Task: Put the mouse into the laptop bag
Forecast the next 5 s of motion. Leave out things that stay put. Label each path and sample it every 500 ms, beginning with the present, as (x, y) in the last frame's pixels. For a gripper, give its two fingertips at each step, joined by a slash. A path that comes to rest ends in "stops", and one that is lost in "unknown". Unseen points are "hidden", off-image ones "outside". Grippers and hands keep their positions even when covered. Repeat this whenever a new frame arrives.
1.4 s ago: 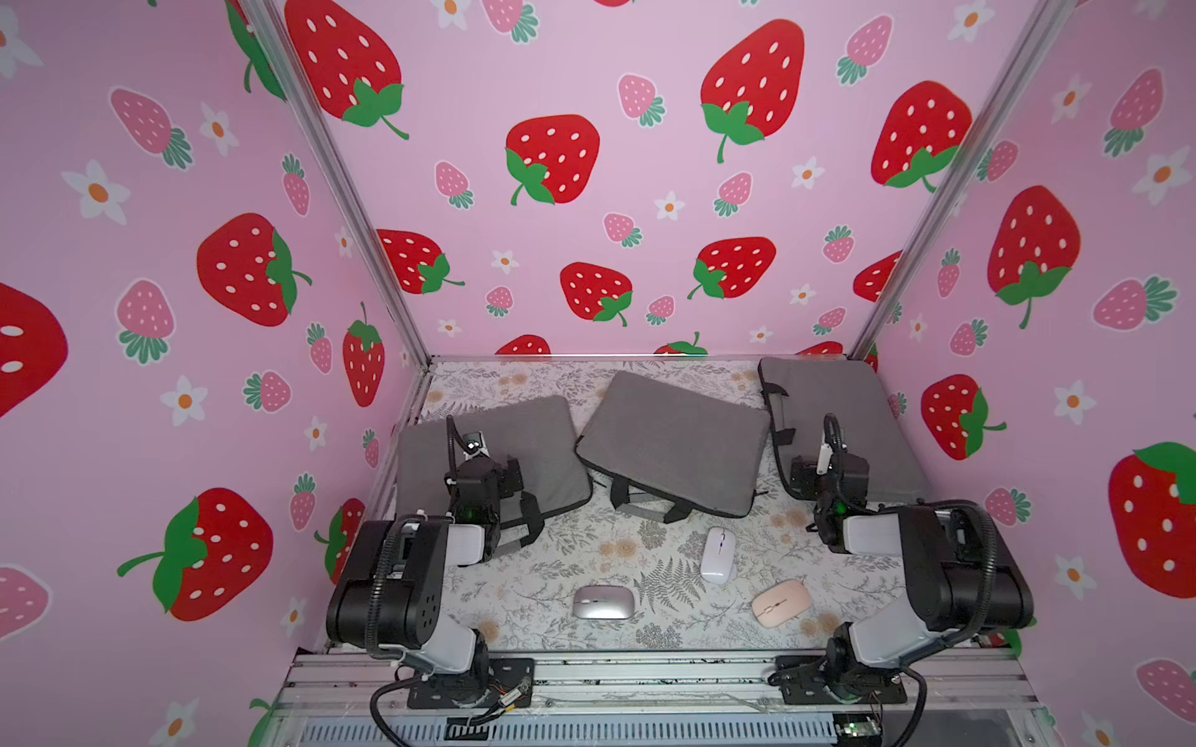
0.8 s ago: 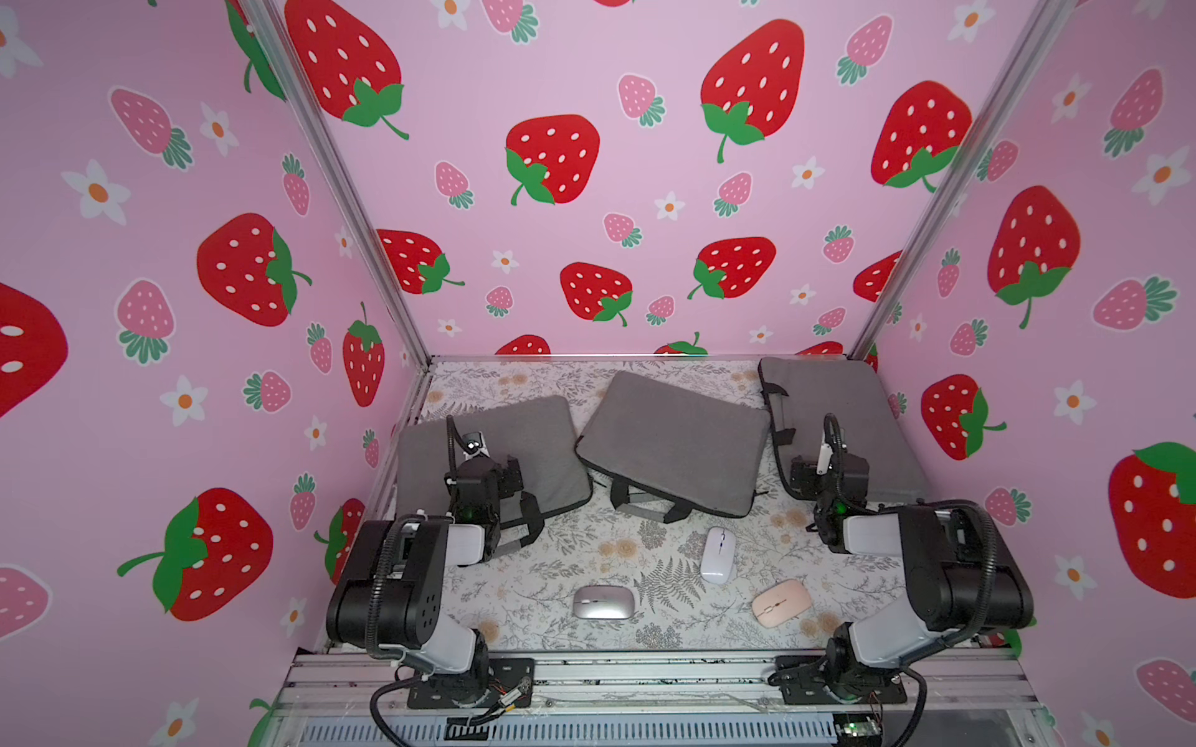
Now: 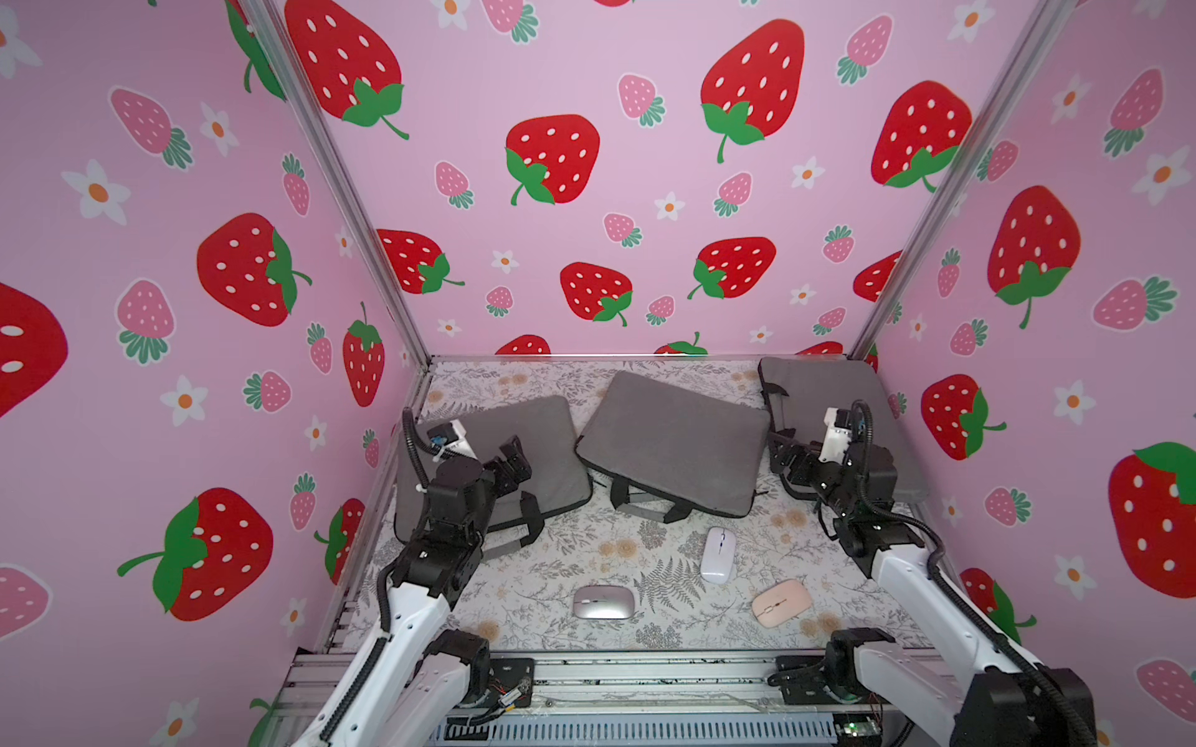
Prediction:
robot's left gripper: (472, 460)/(515, 440) (461, 562)/(483, 517) (470, 560)/(485, 516) (473, 556)/(490, 512) (472, 551)/(489, 507) (474, 551)/(490, 509) (486, 533)/(490, 522) (486, 539)/(494, 510) (488, 526)/(490, 518) (487, 516)/(488, 515) (486, 534)/(497, 493)
robot's right gripper: (771, 435)/(810, 444) (662, 477)/(685, 468) (605, 499)/(618, 488) (595, 492)/(605, 484) (597, 485)/(603, 478) (593, 483)/(594, 483) (597, 494)/(597, 493) (596, 499)/(597, 498) (596, 503)/(596, 502) (580, 522)/(580, 521) (580, 505)/(580, 504)

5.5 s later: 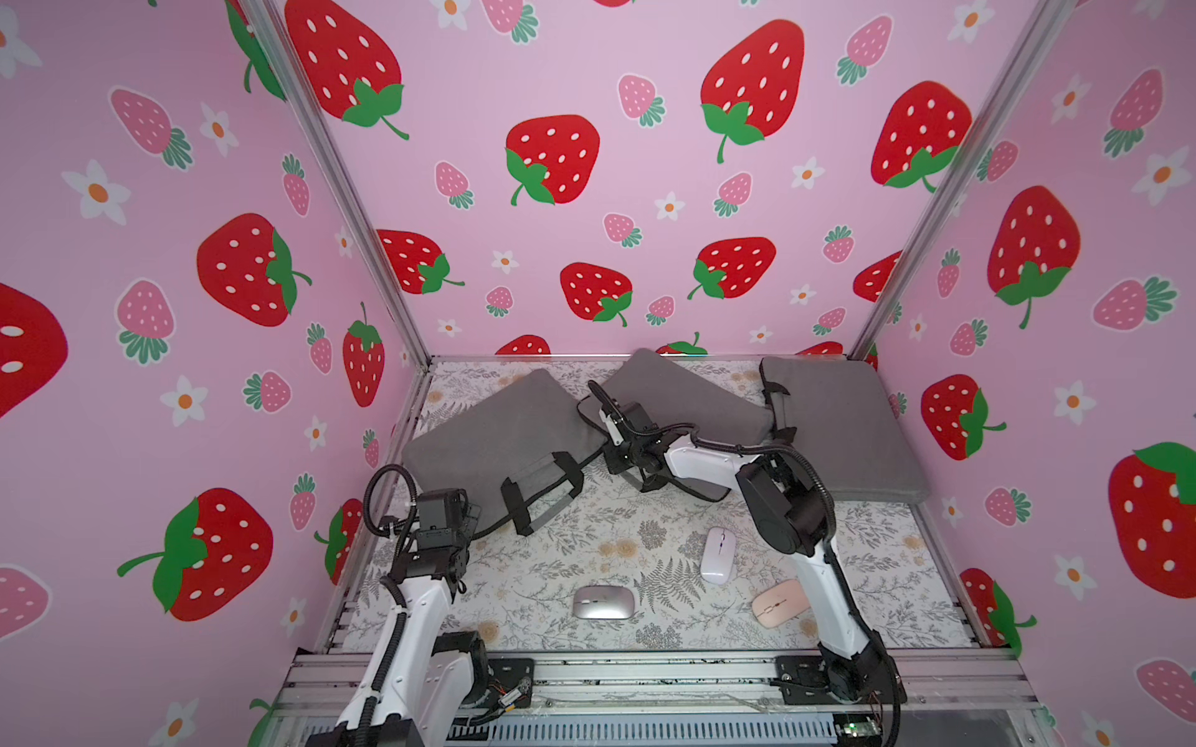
robot's left gripper: (443, 557)/(461, 510) (463, 543)/(480, 506) (470, 523)/(471, 522) (481, 542)/(482, 540) (486, 562)/(503, 526) (482, 526)/(497, 493) (487, 512)/(489, 506) (489, 510)/(490, 506) (488, 509)/(489, 505) (487, 510)/(488, 506) (472, 547)/(474, 534)
robot's right gripper: (609, 450)/(610, 450) (607, 448)/(608, 448) (574, 477)/(575, 476) (553, 492)/(553, 491) (573, 459)/(574, 459) (575, 461)/(575, 461) (573, 464)/(574, 463) (566, 491)/(566, 490) (533, 534)/(534, 534) stops

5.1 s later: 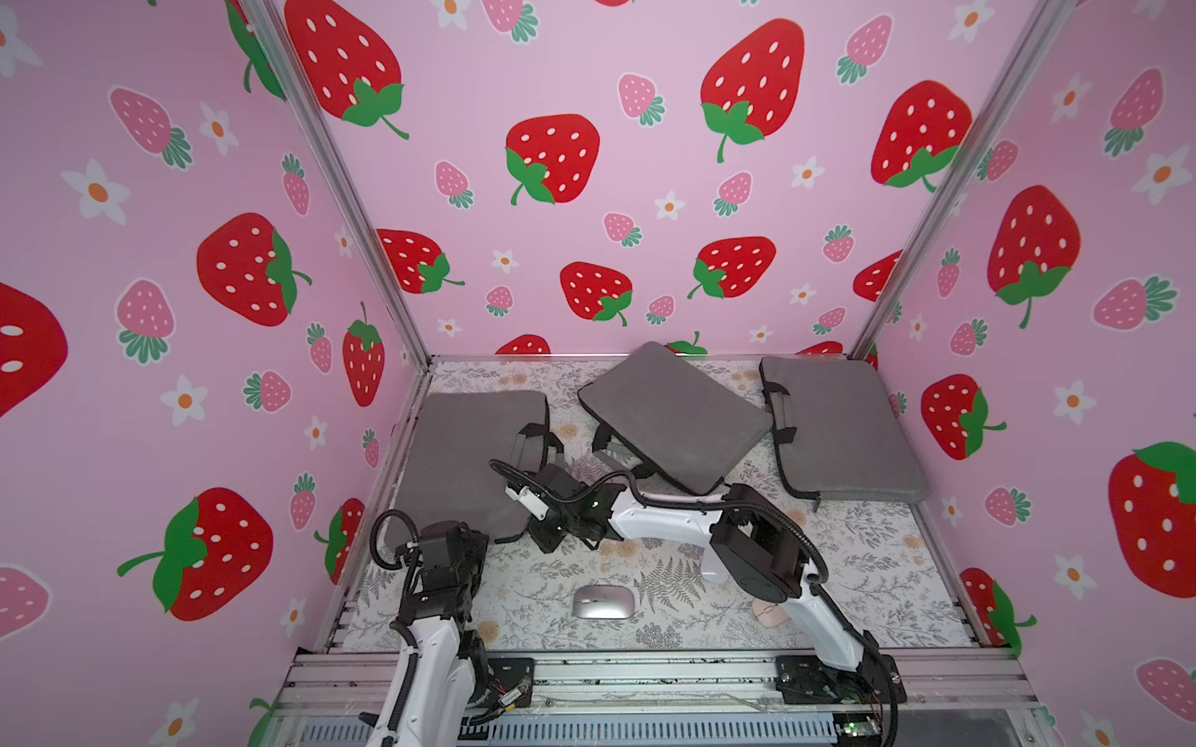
grey laptop bag: (473, 465) (481, 452) (490, 444) (494, 445) (496, 446) (497, 448) (497, 448) (498, 448) (501, 448) stops
robot's left gripper: (471, 560)/(476, 534) (472, 552)/(478, 522) (474, 528)/(475, 521) (474, 525)/(475, 522) (472, 527)/(472, 525) (473, 537)/(477, 520) (500, 536)/(505, 514) (506, 523)/(507, 523) stops
robot's right gripper: (530, 525)/(531, 524) (575, 487)/(575, 487) (579, 483)/(579, 483) (576, 491)/(576, 490) (570, 501)/(571, 500) (575, 498)/(576, 497) (573, 503)/(574, 503) (572, 506)/(572, 506) (557, 511)/(558, 510) (569, 527)/(570, 526) (552, 536)/(552, 536)

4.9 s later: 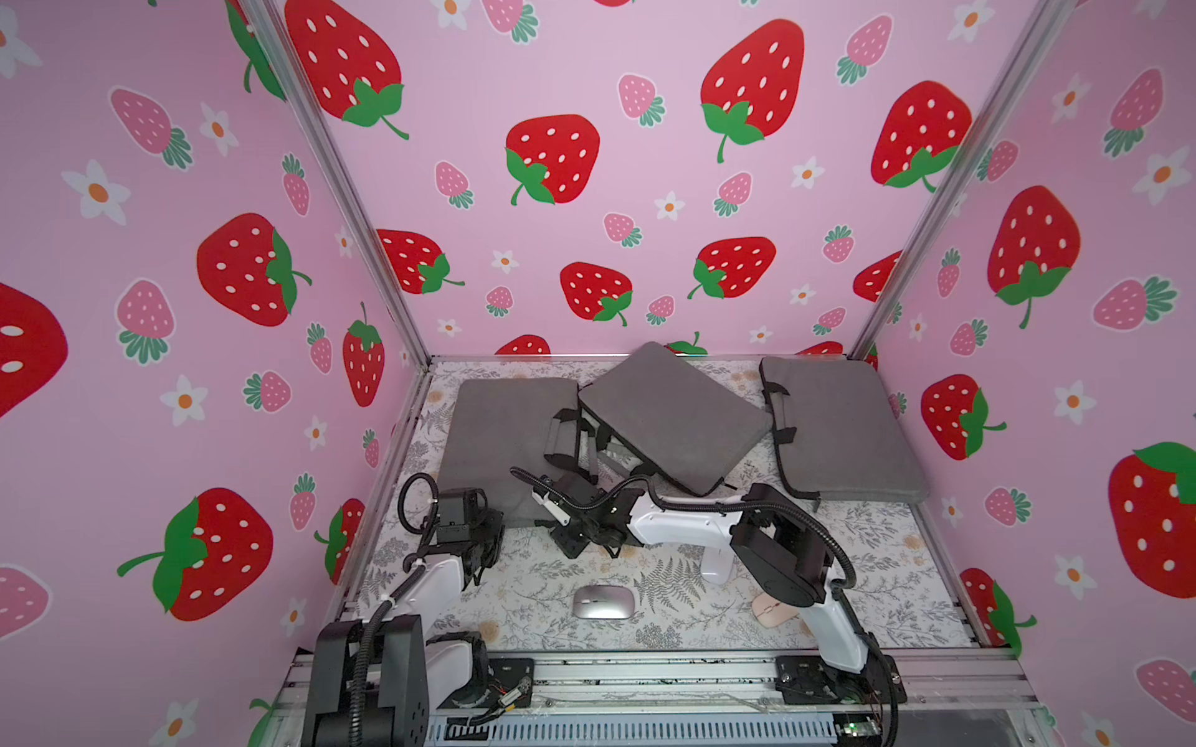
robot's left gripper: (499, 526)/(499, 526) (500, 526)/(500, 526) (500, 525)/(500, 525) (494, 544)/(499, 519) (483, 541)/(487, 508) (485, 522)/(485, 522) (483, 520)/(483, 519) (481, 534)/(484, 518) (467, 509)/(475, 486) (515, 485)/(531, 466) (527, 471)/(544, 454)
robot's right gripper: (555, 533)/(556, 533) (546, 537)/(547, 537) (545, 535)/(545, 534) (540, 536)/(541, 536) (560, 522)/(560, 521) (571, 511)/(572, 511) (552, 510)/(552, 509) (542, 542)/(555, 526) (590, 603)/(608, 562) (594, 643)/(604, 600) (598, 616)/(609, 586)

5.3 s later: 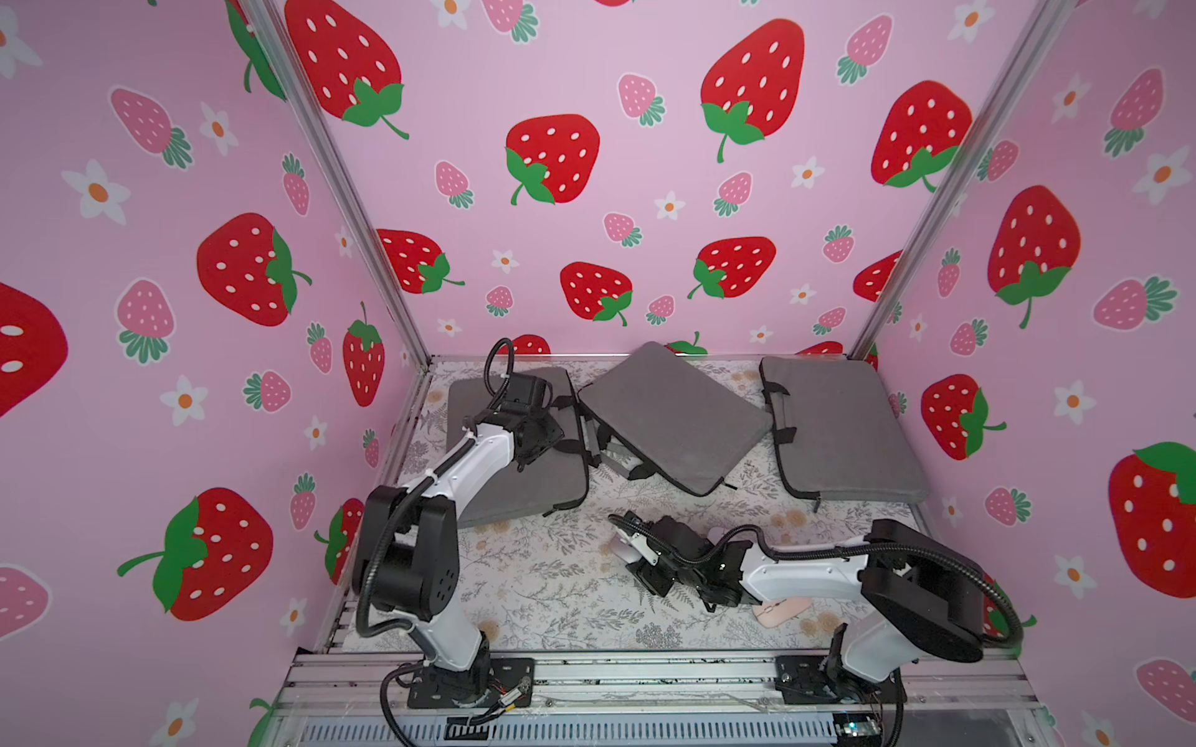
silver mouse: (630, 551) (637, 542) (635, 536) (608, 483) (581, 430) hidden hidden hidden hidden hidden hidden
robot's left gripper: (539, 446)/(556, 433) (549, 435)/(564, 430) (557, 438)/(558, 437) (563, 428)/(564, 428) (563, 429)/(564, 428) (562, 433)/(562, 432) (559, 432)/(560, 432) (543, 448)/(554, 439) (471, 523)/(490, 492) (464, 532)/(478, 502) (460, 531)/(473, 501)
robot's right gripper: (627, 568)/(643, 545) (635, 560)/(653, 539) (632, 552)/(651, 532) (602, 476)/(624, 467) (572, 436)/(592, 434) (551, 424)/(576, 425) (555, 449)/(577, 449) (559, 464)/(582, 461) (587, 472)/(615, 465) (562, 476)/(569, 474) (554, 453)/(577, 448)

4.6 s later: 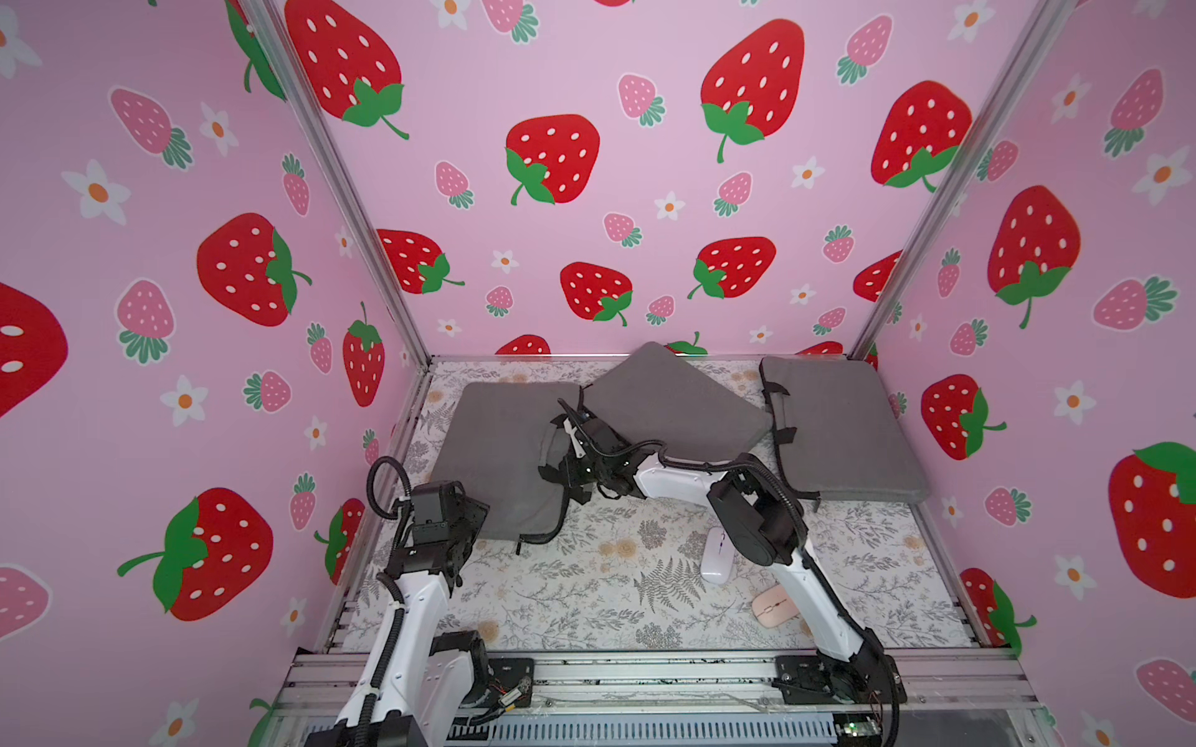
robot's left gripper: (463, 534)/(476, 503) (458, 531)/(471, 500) (448, 527)/(461, 496) (439, 526)/(451, 495) (440, 526)/(452, 495) (441, 528)/(452, 497) (473, 549)/(478, 521) (480, 540)/(482, 520) (470, 531)/(470, 528) (469, 540)/(471, 520) (491, 539)/(491, 520)
robot's right gripper: (560, 464)/(564, 463) (561, 460)/(587, 453) (528, 527)/(557, 508) (525, 534)/(546, 522) (546, 512)/(567, 504) (546, 506)/(556, 502) (554, 524)/(555, 523) (525, 552)/(526, 551) (549, 555)/(550, 555) (548, 539)/(549, 538) (510, 540)/(510, 539)

